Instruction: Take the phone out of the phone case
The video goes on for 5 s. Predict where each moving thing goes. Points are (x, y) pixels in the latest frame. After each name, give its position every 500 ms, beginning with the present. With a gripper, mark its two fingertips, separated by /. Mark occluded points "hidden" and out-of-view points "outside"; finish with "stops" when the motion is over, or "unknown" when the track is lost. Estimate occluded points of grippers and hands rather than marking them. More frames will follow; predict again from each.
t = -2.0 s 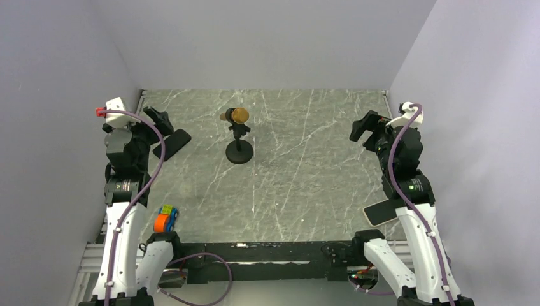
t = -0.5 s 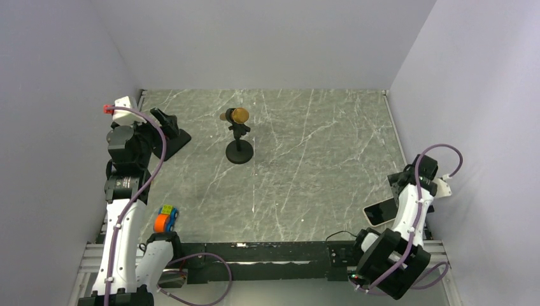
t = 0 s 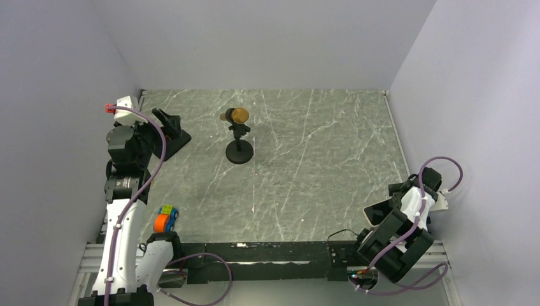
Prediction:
black phone: (385, 211) (385, 211) (379, 204) (374, 199) (369, 198) (348, 183) (321, 168) (313, 166) stops
beige phone case: (385, 211) (385, 211) (379, 204) (374, 199) (369, 198) (348, 183) (321, 168) (313, 166) stops
robot's left gripper: (153, 123)/(178, 116) (154, 122)/(179, 115) (154, 122)/(179, 115) (157, 122)/(181, 116) (173, 119)/(195, 116) (242, 107)/(264, 119) (285, 151)/(298, 166) (275, 170)/(291, 186) (256, 174)/(274, 191) (252, 186)/(269, 203) (247, 189)/(265, 204)
robot's right gripper: (392, 197)/(397, 222) (388, 196)/(395, 220) (377, 188)/(390, 209) (376, 188)/(387, 205) (370, 184)/(382, 200) (346, 165)/(362, 175) (322, 159)/(338, 165) (311, 155)/(332, 161) (306, 163)/(329, 167) (303, 168)/(326, 169) (301, 168)/(322, 170)

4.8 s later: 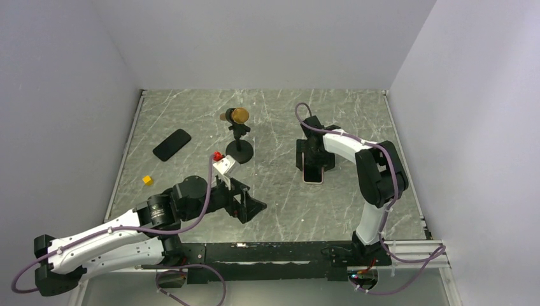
black phone: (313, 166) (312, 170) (297, 171) (272, 176) (268, 180) (267, 182) (270, 183) (271, 182) (270, 178) (270, 177) (269, 173)
beige phone case: (313, 166) (312, 170) (297, 171) (272, 176) (268, 180) (267, 182) (270, 183) (271, 182) (270, 178) (270, 177) (269, 173)
robot's left gripper: (250, 188)/(266, 204) (242, 192)/(262, 203) (250, 193)/(267, 199) (256, 194)/(270, 198) (260, 197)/(261, 197) (257, 198)/(258, 199) (258, 202)/(258, 204) (259, 198)/(259, 199) (260, 196)/(260, 197) (258, 191)/(260, 197) (250, 188)/(252, 192)
robot's right gripper: (302, 169)/(324, 170) (303, 168)/(321, 170) (289, 169)/(305, 175) (264, 176)/(279, 182) (255, 180)/(272, 185) (282, 172)/(301, 166) (286, 177)/(290, 172) (283, 171)/(283, 170) (281, 167)/(280, 166) (276, 169)/(276, 169) (277, 164)/(277, 164)

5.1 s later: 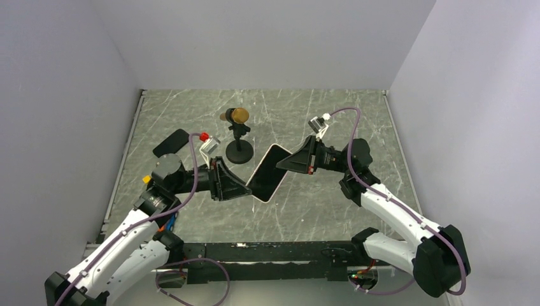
black phone: (269, 172) (267, 175) (264, 173) (265, 163) (259, 163) (256, 166) (256, 165) (271, 167) (275, 169) (272, 173) (265, 170)
beige phone case: (269, 172) (267, 175) (264, 173) (265, 163) (259, 163) (256, 166) (256, 165) (271, 167) (275, 169) (272, 173) (265, 170)
robot's left gripper: (251, 188)/(252, 191) (254, 194)/(253, 194) (251, 198)/(250, 199) (253, 188)/(253, 189) (251, 184)/(252, 186) (255, 185)/(255, 185) (248, 175)/(249, 175) (245, 189)/(251, 195) (260, 198)/(261, 203) (267, 196)/(269, 199) (269, 193)/(270, 194)
robot's right gripper: (277, 163)/(277, 163) (275, 163)/(274, 163) (263, 160)/(262, 160) (261, 147)/(259, 148) (255, 145)/(254, 145) (246, 148)/(246, 149) (246, 141)/(245, 143) (272, 146)/(271, 147) (271, 149)/(271, 150) (269, 151)/(269, 152) (263, 157)/(262, 158)

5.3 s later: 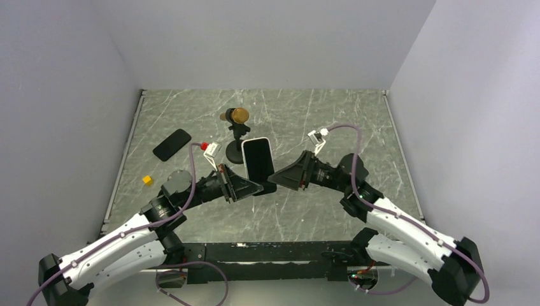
black phone: (259, 167) (257, 165) (258, 167) (263, 167) (267, 176) (247, 162) (207, 142) (201, 165) (227, 184) (245, 195) (245, 197)
beige phone case: (259, 166) (257, 164) (258, 166) (262, 159) (283, 144) (304, 152) (309, 164) stops
robot's left gripper: (263, 186)/(263, 186) (260, 184)/(260, 184) (261, 185)/(261, 185) (264, 187)/(264, 187) (269, 205)/(269, 205) (256, 190)/(256, 191) (191, 150)/(192, 150) (206, 179)/(207, 179) (237, 212)/(238, 212) (243, 209)/(244, 209) (237, 211)/(247, 207)
robot's right gripper: (269, 177)/(271, 175) (275, 191)/(275, 188) (269, 193)/(269, 190) (265, 186)/(265, 185) (289, 147)/(290, 148) (306, 176)/(308, 176) (308, 180)/(310, 181) stops

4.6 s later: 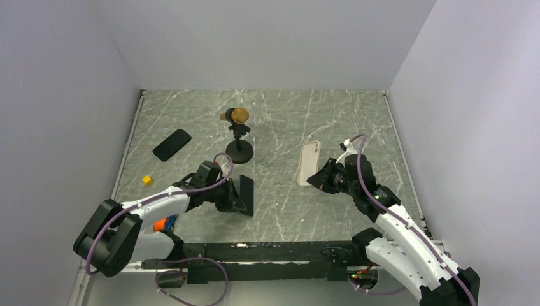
beige phone case: (309, 163) (308, 165) (293, 189) (290, 198) stops
phone in black case: (172, 145) (172, 145) (172, 145) (172, 145) (172, 145) (172, 145) (172, 145) (188, 147) stops
robot's left gripper: (245, 209)/(245, 209) (231, 209)/(249, 204) (208, 181)/(230, 179) (197, 177)/(220, 173) (173, 177)/(189, 159) (142, 141)/(160, 128) (155, 144)/(170, 130) (179, 156)/(193, 143) (173, 147)/(191, 136) (180, 147)/(200, 139) (181, 148)/(200, 142)
robot's right gripper: (309, 179)/(311, 180) (309, 180)/(311, 181) (295, 204)/(297, 205) (292, 210)/(298, 212) (291, 191)/(311, 195) (295, 191)/(315, 192) stops

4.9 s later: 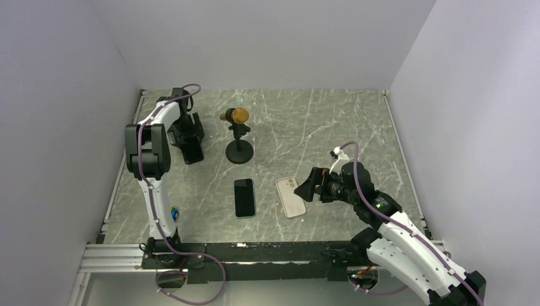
phone in black case: (191, 148) (191, 148) (191, 162) (194, 172) (199, 180) (216, 186) (234, 194) (255, 199) (266, 196) (267, 196) (264, 208)
robot's left gripper: (181, 148)/(200, 142) (182, 148)/(200, 143) (181, 162)/(199, 156) (186, 172)/(203, 164) (189, 180)/(206, 171) (206, 186)/(220, 176) (226, 196)/(241, 189) (232, 186)/(251, 181) (253, 175)/(261, 182) (260, 180)/(260, 181) (265, 191)/(266, 192)
robot's right gripper: (295, 190)/(314, 190) (297, 187)/(315, 187) (297, 187)/(315, 187) (288, 187)/(306, 188) (265, 198)/(284, 196) (240, 201)/(256, 197) (232, 204)/(241, 201) (250, 207)/(252, 206) (267, 201)/(268, 200) (265, 207)/(266, 201) (261, 209)/(263, 201)

